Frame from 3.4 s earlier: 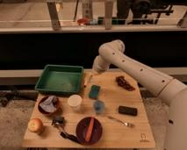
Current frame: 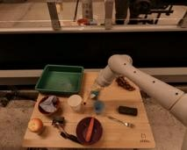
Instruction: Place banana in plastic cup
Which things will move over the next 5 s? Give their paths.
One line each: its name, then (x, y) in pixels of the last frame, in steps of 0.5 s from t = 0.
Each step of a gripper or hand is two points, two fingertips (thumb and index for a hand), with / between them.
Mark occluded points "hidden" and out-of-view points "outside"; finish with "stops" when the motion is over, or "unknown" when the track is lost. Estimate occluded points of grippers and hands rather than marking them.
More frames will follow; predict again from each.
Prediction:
yellow banana: (87, 96) (89, 95) (92, 94) (95, 94) (97, 97) (98, 100) (98, 101) (98, 102) stops
human hand: outside outside outside (96, 26)/(98, 28) (96, 26)/(98, 28) (96, 26)/(98, 28) (95, 25)/(97, 27) (95, 25)/(96, 27) (94, 25)/(96, 27) (94, 24)/(96, 26) (85, 24)/(83, 25)
robot's right gripper: (93, 88)/(93, 87) (94, 88)/(94, 87) (98, 86)/(98, 85) (102, 87)/(102, 86) (105, 90)/(105, 89) (105, 92)/(105, 91) (105, 96)/(103, 93) (107, 103)/(100, 88) (103, 102)/(96, 87) (99, 96)/(98, 92) (99, 94)/(99, 93)

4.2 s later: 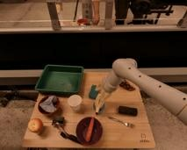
human hand: (93, 25)/(95, 27) (94, 23)/(96, 25) (79, 24)/(75, 24) (73, 24)/(69, 24) (73, 24)/(70, 24) (75, 24)/(74, 25) (78, 24)/(78, 26) (82, 24)/(84, 26) (88, 24)/(89, 26) (93, 23)/(95, 25) (94, 23)/(96, 25)
robot's right gripper: (101, 99)/(96, 89) (99, 94)/(98, 93) stops

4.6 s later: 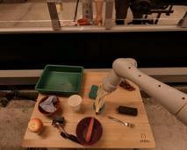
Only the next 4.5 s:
human hand: (94, 23)/(96, 25) (94, 23)/(96, 25) (100, 18)/(101, 20) (115, 5)/(118, 7) outside outside outside outside outside outside

